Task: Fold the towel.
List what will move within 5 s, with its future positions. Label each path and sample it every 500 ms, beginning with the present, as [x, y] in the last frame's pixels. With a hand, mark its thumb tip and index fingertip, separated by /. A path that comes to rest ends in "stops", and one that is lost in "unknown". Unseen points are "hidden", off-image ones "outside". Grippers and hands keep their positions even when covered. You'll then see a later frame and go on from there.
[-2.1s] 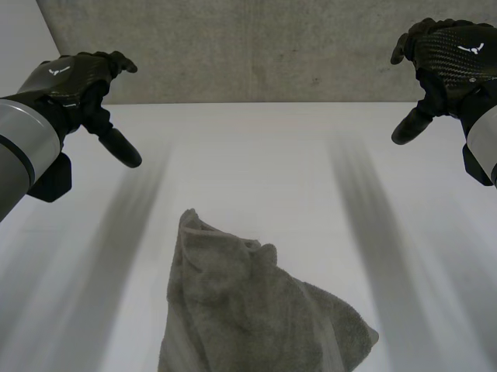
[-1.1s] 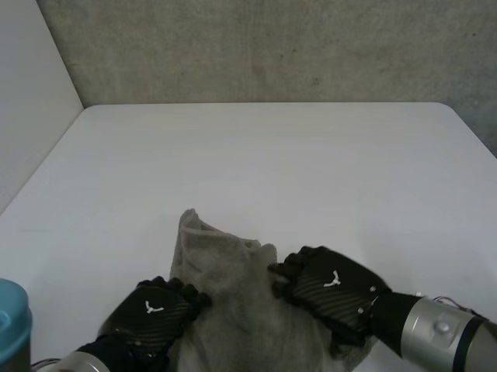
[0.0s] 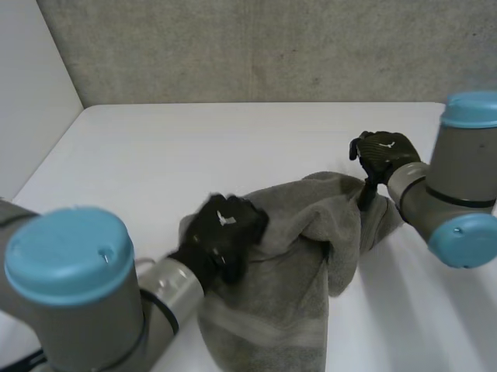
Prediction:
gray towel: [283, 262] [280, 262] [280, 262] [280, 262] [282, 254] [279, 241] [273, 234] [268, 231] [240, 183] [251, 205] [246, 211]
left robot hand: [239, 274]/[264, 223] [272, 343]/[304, 265] [301, 349]/[339, 296] [276, 363]/[320, 287] [291, 342]/[329, 294] [239, 287]/[264, 249] [189, 250]/[207, 213] [169, 230]/[183, 200] [114, 135]/[122, 100] [148, 165]/[159, 138] [155, 187]/[163, 155]
right robot hand: [363, 208]/[353, 157] [389, 283]/[356, 219] [410, 270]/[382, 206] [406, 270]/[377, 206] [406, 275]/[376, 211] [383, 283]/[341, 214] [359, 273]/[320, 217] [343, 250]/[323, 220] [389, 158]/[368, 131] [354, 148]/[332, 130] [353, 196]/[324, 156]

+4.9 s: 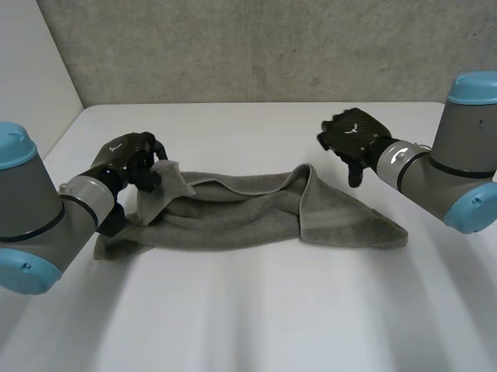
gray towel: [247, 212] [244, 208] [242, 209] [243, 209] [245, 201] [249, 177] [251, 156] [248, 91] [250, 187] stops
left robot hand: [155, 184]/[165, 161] [155, 195]/[151, 131] [189, 206]/[198, 142] [182, 181]/[187, 135] [164, 158]/[168, 136] [112, 106]/[113, 92] [104, 124]/[112, 115] outside [123, 216]/[133, 194] [138, 251]/[160, 209] [145, 270]/[159, 219]
right robot hand: [354, 184]/[323, 146] [349, 247]/[330, 195] [316, 258]/[301, 207] [329, 227]/[317, 196] [370, 177]/[361, 153] [406, 123]/[392, 106] [404, 133]/[385, 122] outside [345, 241]/[327, 220] [353, 246]/[336, 225] [353, 248]/[335, 226]

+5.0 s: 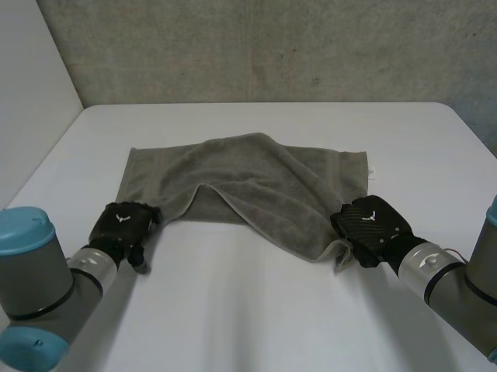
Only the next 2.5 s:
gray towel: [250, 191] [253, 191] [253, 191] [254, 201] [256, 215] [258, 228]
left robot hand: [145, 270]/[159, 219] [138, 232]/[154, 188] [136, 222]/[149, 181] [126, 217]/[138, 182] [116, 214]/[125, 184] [105, 210]/[111, 187]
right robot hand: [353, 248]/[335, 226] [349, 255]/[332, 232] [349, 258]/[331, 235] [365, 249]/[346, 228] [386, 237]/[365, 218] [407, 224]/[384, 208]

